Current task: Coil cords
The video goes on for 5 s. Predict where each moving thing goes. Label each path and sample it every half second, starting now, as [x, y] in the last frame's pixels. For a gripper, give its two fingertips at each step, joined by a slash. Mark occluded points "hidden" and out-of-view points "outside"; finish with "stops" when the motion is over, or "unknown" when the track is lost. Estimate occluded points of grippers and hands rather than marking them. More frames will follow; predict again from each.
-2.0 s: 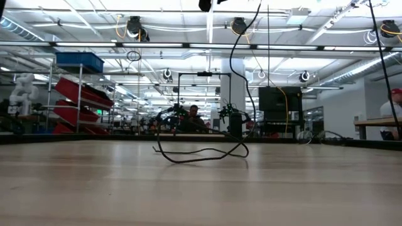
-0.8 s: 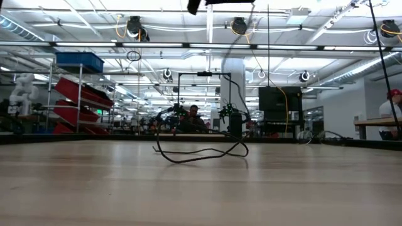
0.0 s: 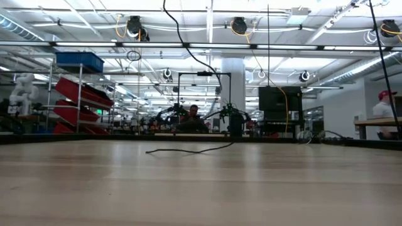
black cord: [199, 98] [185, 96] [190, 101] [207, 117] [208, 127] [204, 131] [207, 131] [207, 129] [205, 129] stops
black round spool: hidden [209, 4] [203, 17] [206, 14] hidden hidden hidden hidden hidden hidden hidden
left gripper: outside outside outside outside [229, 39]/[232, 35] [215, 44]/[218, 40] outside outside outside outside outside
right gripper: outside [217, 1]/[219, 3] [214, 13]/[215, 16] [216, 11]/[217, 14] outside outside outside outside outside outside outside

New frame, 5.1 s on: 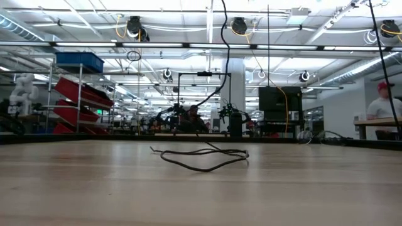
black cord: [203, 129] [203, 129] [202, 129] [196, 128] [194, 127] [200, 126] [206, 128] [209, 134] [207, 136] [210, 137] [211, 137]

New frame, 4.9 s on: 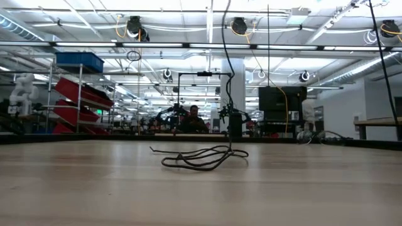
black cord: [210, 137] [212, 137] [211, 137] [210, 137] [200, 134] [193, 133] [195, 132] [209, 136] [209, 137] [206, 136] [196, 132]

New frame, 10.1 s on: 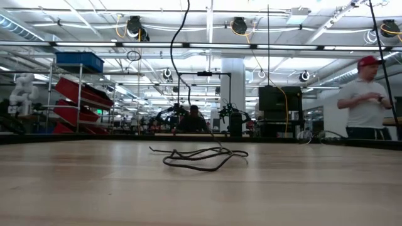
black cord: [195, 136] [195, 135] [196, 135] [203, 137] [209, 135] [212, 133] [218, 135] [226, 133] stops

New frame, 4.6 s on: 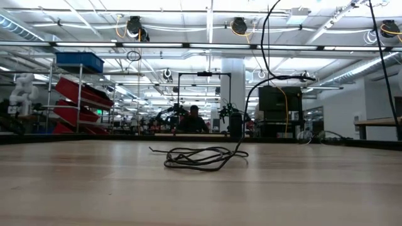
black cord: [226, 134] [226, 133] [226, 133] [225, 132] [206, 132] [186, 131] [184, 129] [189, 126] [194, 127] [200, 130] [206, 133]

